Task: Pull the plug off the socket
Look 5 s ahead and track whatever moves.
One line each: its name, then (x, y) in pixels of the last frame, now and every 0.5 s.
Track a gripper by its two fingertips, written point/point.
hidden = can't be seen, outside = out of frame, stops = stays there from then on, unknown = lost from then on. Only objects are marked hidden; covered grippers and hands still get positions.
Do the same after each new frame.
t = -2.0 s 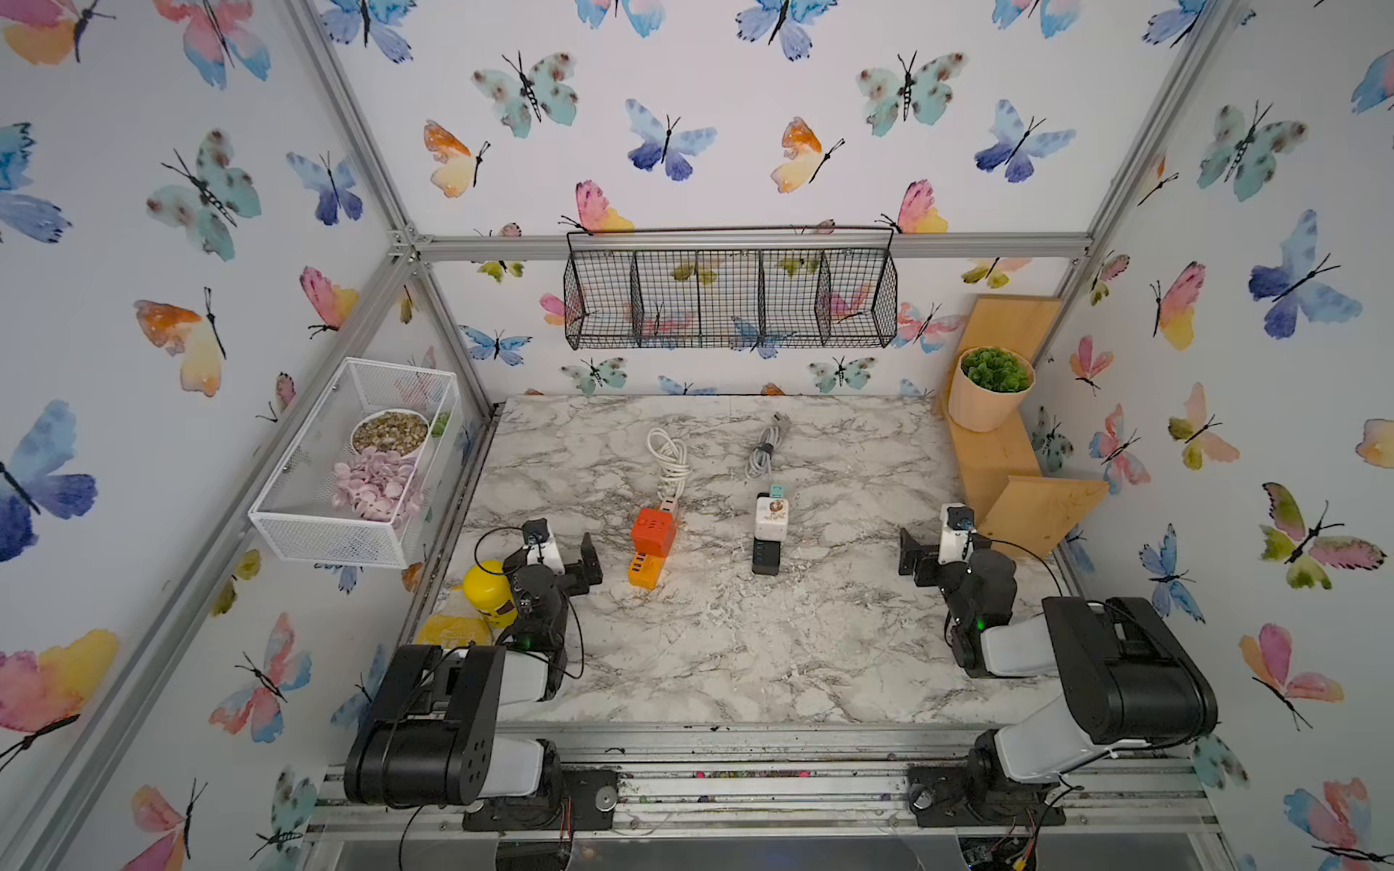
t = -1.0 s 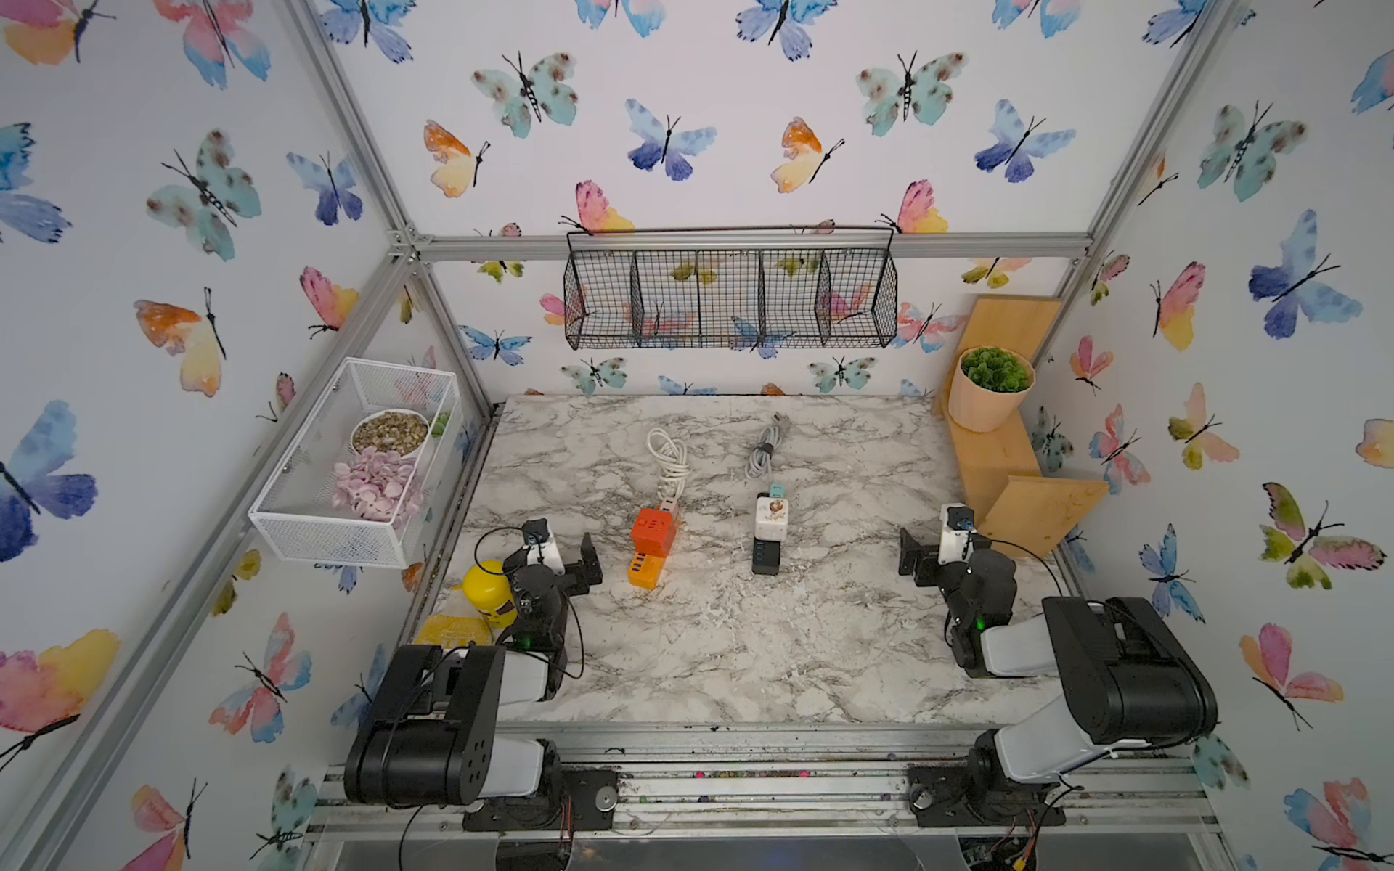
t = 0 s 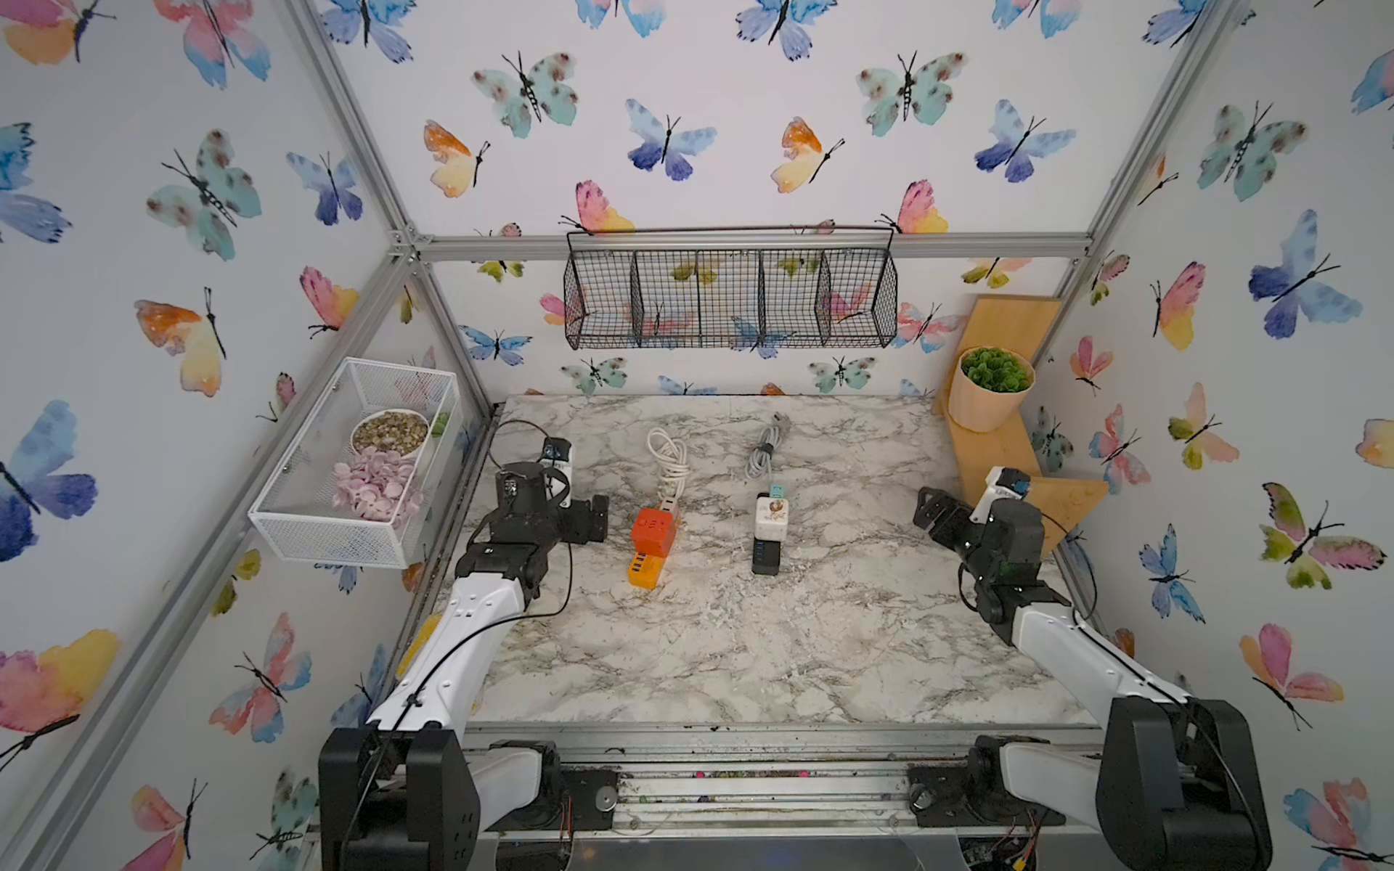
orange power strip: (654, 547) (654, 547) (654, 547) (654, 547) (654, 547) (654, 547) (659, 561) (669, 592) (666, 594) (666, 594) (680, 598)
red cube adapter plug: (654, 531) (654, 531) (654, 531) (654, 531) (654, 531) (654, 533) (660, 548) (671, 579) (669, 579) (669, 579) (693, 590)
small pink plug: (662, 510) (662, 510) (662, 510) (662, 510) (662, 510) (665, 511) (676, 526) (693, 557) (693, 557) (693, 557) (708, 565)
left gripper: (584, 499)/(603, 494) (624, 569)/(632, 554) (657, 609)/(668, 585) (660, 603)/(671, 579) (652, 592)/(664, 569) (643, 585)/(662, 567) (641, 596)/(660, 582) (649, 627)/(666, 612) (601, 599)/(619, 586) (621, 592)/(636, 575) (628, 597)/(641, 580)
right gripper: (919, 490)/(939, 492) (888, 526)/(913, 528) (882, 544)/(908, 544) (882, 542)/(908, 544) (882, 543)/(908, 544) (882, 544)/(908, 545) (883, 543)/(909, 545) (884, 540)/(910, 540) (886, 540)/(913, 540) (889, 536)/(915, 536) (857, 557)/(881, 551)

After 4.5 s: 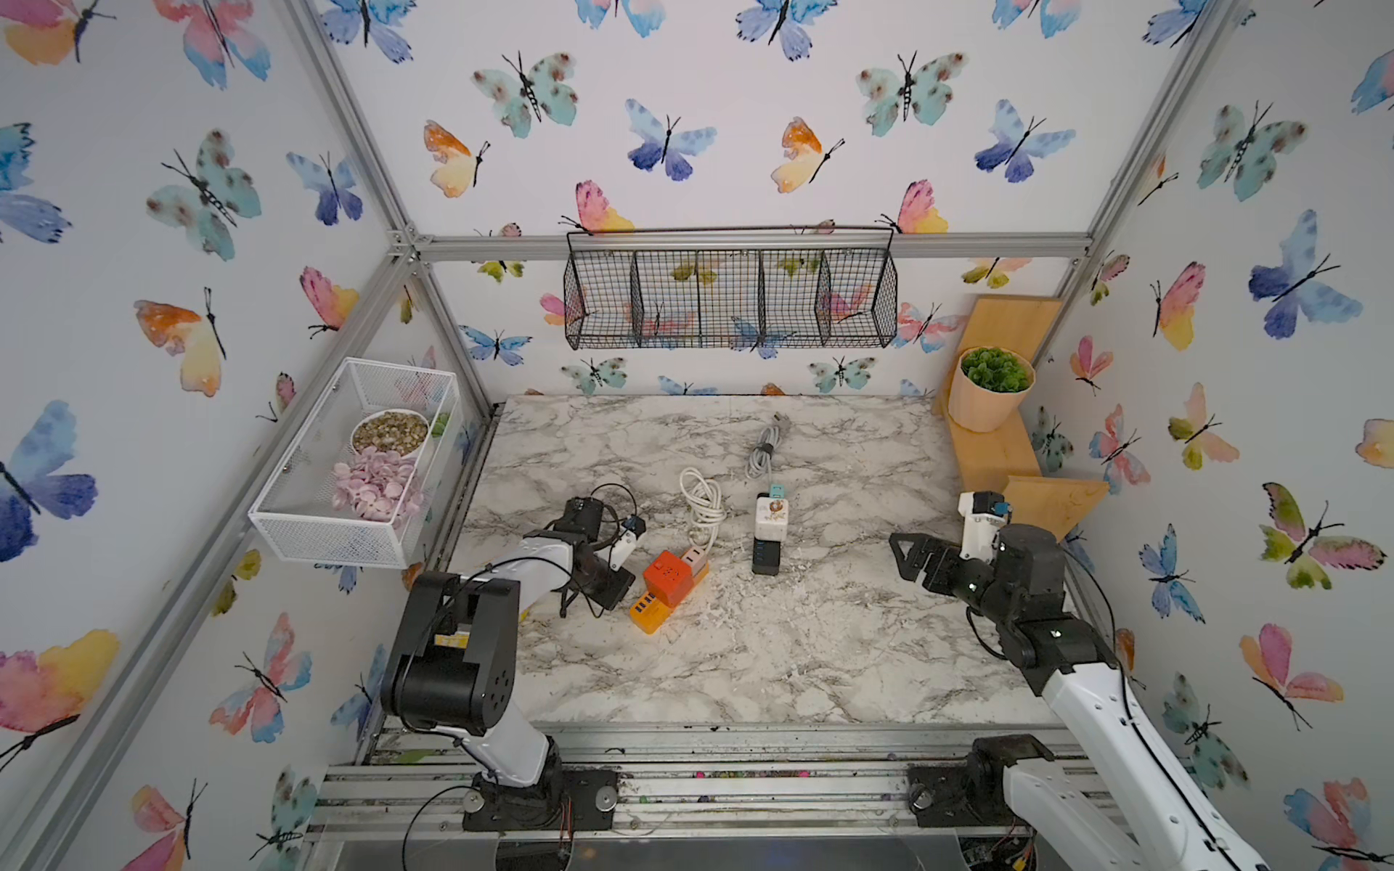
orange power strip: (666, 594) (680, 598) (694, 602) (699, 603) (699, 603) (699, 603) (687, 601) (651, 597) (645, 599) (642, 603) (635, 607)
red cube adapter plug: (669, 579) (693, 590) (718, 601) (728, 605) (728, 605) (728, 605) (714, 606) (675, 605) (665, 596) (657, 597) (652, 602)
small pink plug: (693, 557) (708, 565) (723, 572) (730, 575) (730, 575) (730, 575) (720, 577) (692, 580) (683, 570) (680, 568) hidden
left gripper: (621, 592)/(636, 575) (628, 597)/(641, 580) (635, 601)/(645, 586) (651, 592)/(662, 576) (693, 602)/(706, 582) (703, 584)/(720, 564) (699, 579)/(717, 561) (677, 569)/(689, 557) (666, 560)/(675, 551) (657, 563)/(666, 554) (652, 566)/(661, 557)
right gripper: (889, 536)/(915, 536) (857, 557)/(881, 551) (825, 579)/(848, 567) (776, 605)/(800, 589) (768, 602)/(794, 586) (772, 605)/(798, 589) (770, 609)/(796, 591) (749, 614)/(773, 595) (696, 617)/(718, 594) (654, 608)/(676, 581) (641, 598)/(663, 572)

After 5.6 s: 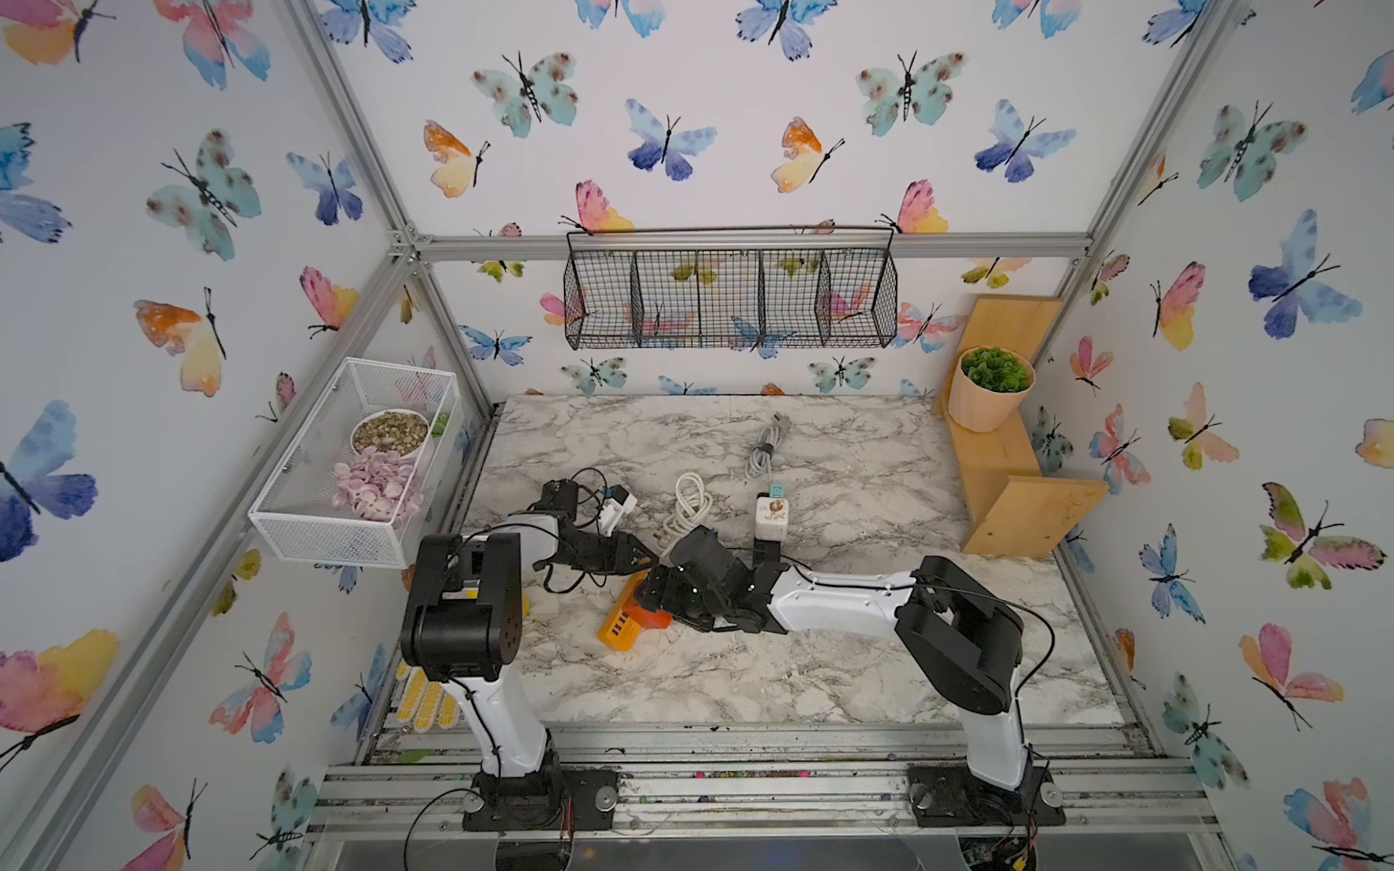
red cube adapter plug: (651, 603) (651, 603) (660, 612) (666, 601) (697, 601) (793, 580) (854, 555) (864, 549) (861, 552) (867, 557) (877, 562)
right gripper: (636, 599)/(660, 573) (636, 599)/(660, 573) (645, 608)/(666, 579) (651, 595)/(675, 571) (684, 603)/(701, 573) (782, 582)/(803, 557) (845, 553)/(874, 534) (857, 547)/(885, 530) (854, 548)/(883, 533) (855, 555)/(886, 539) (860, 561)/(891, 544)

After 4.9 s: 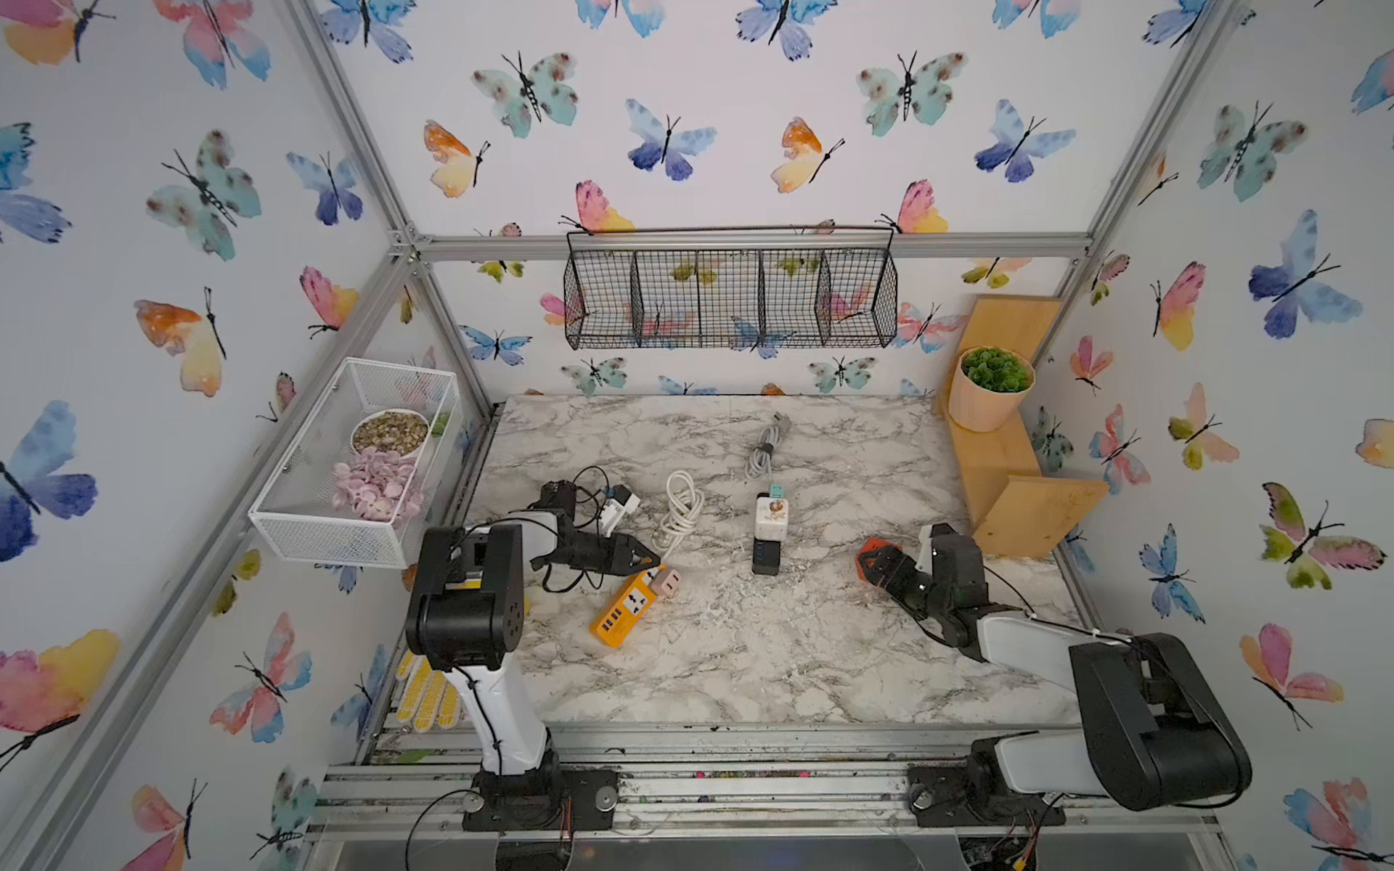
right gripper: (858, 562)/(889, 544) (869, 560)/(900, 542) (826, 549)/(858, 536) (686, 581)/(714, 553) (666, 577)/(693, 549) (658, 577)/(682, 553) (658, 579)/(674, 562) (658, 579)/(673, 564) (658, 579)/(673, 564) (664, 584)/(680, 568) (669, 586)/(684, 571)

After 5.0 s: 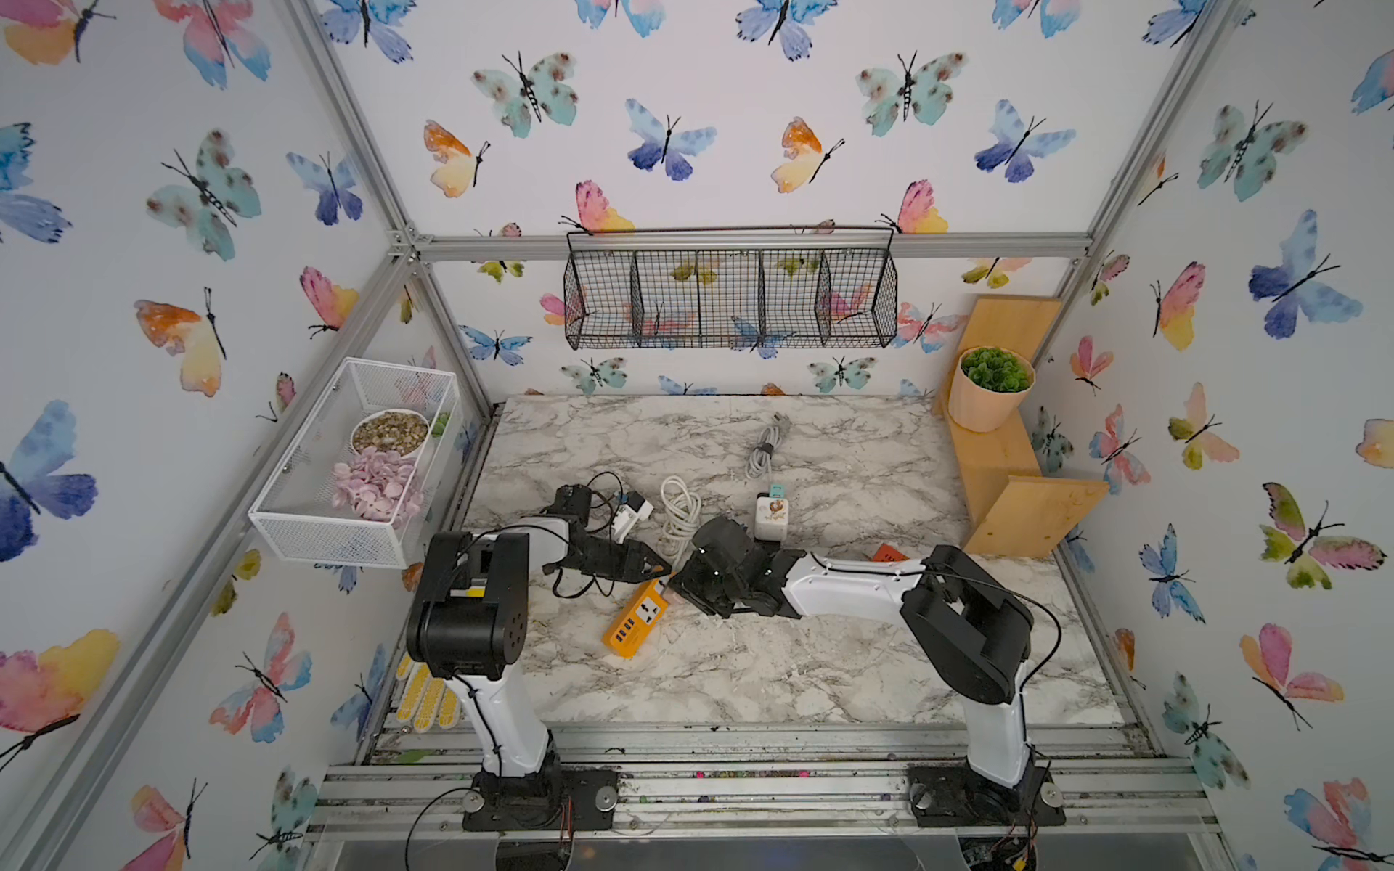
small pink plug: (677, 588) (686, 562) (730, 573) (828, 581) (851, 602) (860, 608) (860, 606) (860, 607) (865, 616) (869, 621) hidden
right gripper: (669, 586)/(684, 571) (677, 553)/(693, 540) (721, 564)/(736, 553) (819, 571)/(836, 562) (842, 592)/(860, 584) (852, 600)/(870, 592) (854, 599)/(871, 590) (854, 601)/(871, 592) (858, 603)/(886, 586) (880, 575)/(908, 562) (797, 581)/(823, 562)

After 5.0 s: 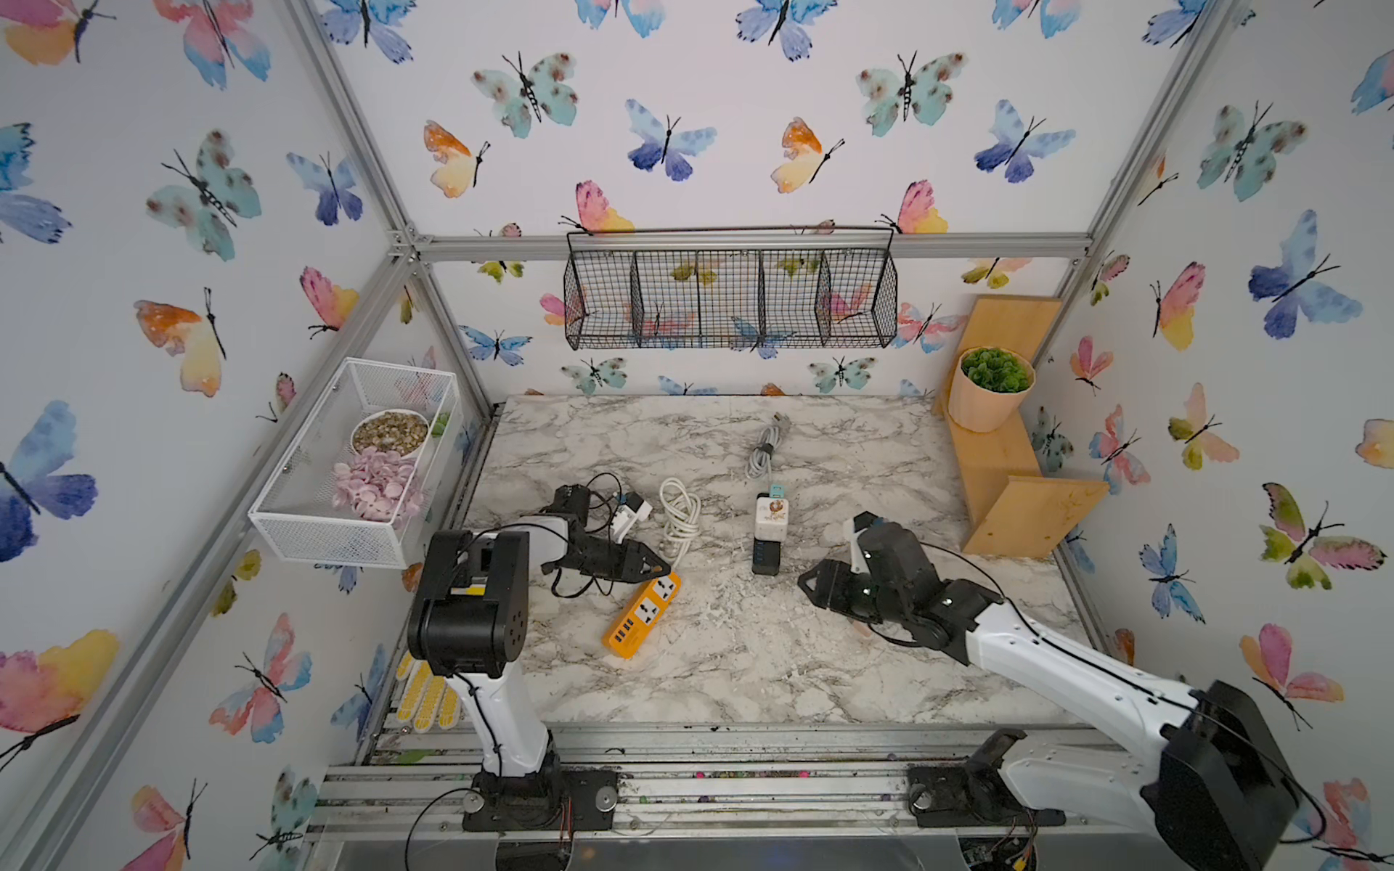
orange power strip: (642, 614) (642, 614) (642, 614) (634, 611) (632, 610) (632, 610) (632, 610) (632, 608) (626, 594) (609, 560) (609, 552)
left gripper: (664, 575)/(673, 568) (664, 575)/(673, 568) (662, 575)/(671, 568) (650, 575)/(659, 561) (633, 584)/(643, 563) (643, 619)/(658, 595) (669, 585)/(688, 557) (675, 569)/(693, 541) (662, 543)/(675, 518) (638, 506)/(649, 484) (636, 505)/(647, 481)
right gripper: (797, 581)/(823, 562) (681, 591)/(699, 570) (653, 587)/(668, 567) (643, 587)/(659, 566) (642, 577)/(658, 554) (700, 552)/(721, 535) (757, 573)/(776, 551) stops

